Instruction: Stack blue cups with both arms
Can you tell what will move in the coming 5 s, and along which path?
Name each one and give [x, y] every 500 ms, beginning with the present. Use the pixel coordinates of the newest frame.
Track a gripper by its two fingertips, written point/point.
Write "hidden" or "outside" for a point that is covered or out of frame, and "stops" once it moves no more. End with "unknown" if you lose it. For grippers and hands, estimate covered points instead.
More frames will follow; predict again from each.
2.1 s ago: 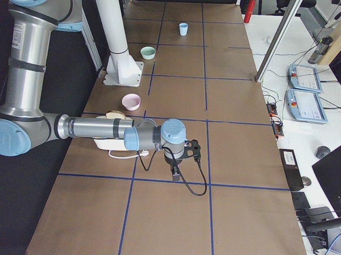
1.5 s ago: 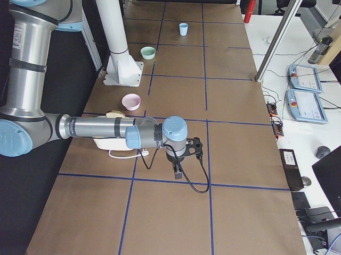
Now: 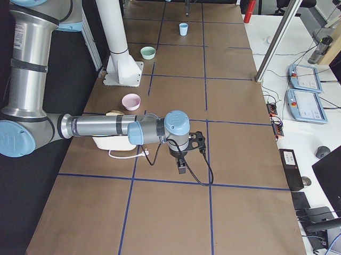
light blue cup: [183, 29] [183, 29] [182, 30] [184, 35] [189, 46] [188, 60] [187, 66] [186, 68] stops
robot's left gripper: [186, 17]/[186, 22] [183, 24]/[183, 28] [183, 28]/[182, 28] [187, 31]/[187, 31] [191, 41]/[191, 41] [186, 61]/[186, 61] [184, 67]/[184, 68] [185, 55]/[186, 61] [193, 28]/[191, 35] [192, 4]/[189, 9] outside
robot's right gripper: [178, 153]/[181, 171] [178, 153]/[181, 171] [177, 153]/[181, 171] [177, 153]/[181, 171] [178, 152]/[181, 170] [178, 152]/[181, 169] [178, 152]/[181, 169] [178, 151]/[181, 169] [178, 151]/[182, 168] [178, 150]/[181, 168] [182, 142]/[184, 159]

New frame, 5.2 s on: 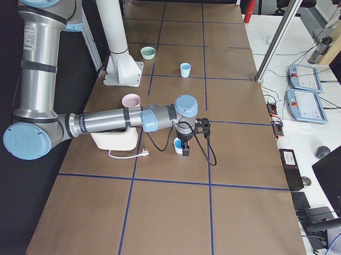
light blue cup: [181, 146] [181, 146] [181, 146] [181, 146] [181, 143] [183, 128] [190, 91] [188, 80] [187, 68] [185, 62] [185, 65]
robot's right gripper: [183, 135]/[185, 151] [184, 131]/[185, 145] [181, 140]/[182, 155] [181, 144]/[182, 158] [181, 149]/[181, 153] [183, 134]/[183, 134] [189, 91]/[189, 91] [184, 71]/[184, 72] [183, 65]/[183, 65] [184, 65]/[184, 65] [184, 63]/[182, 67]

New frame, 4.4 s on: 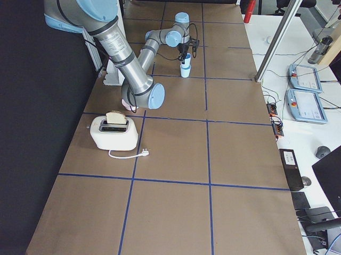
light blue cup: [185, 61] [185, 64] [185, 68] stops
robot's right gripper: [184, 64]/[184, 64] [183, 65]/[183, 67] [187, 62]/[184, 70] [201, 83]/[202, 94] [201, 125]/[207, 139] [180, 160]/[184, 177] [173, 165]/[176, 183] stops

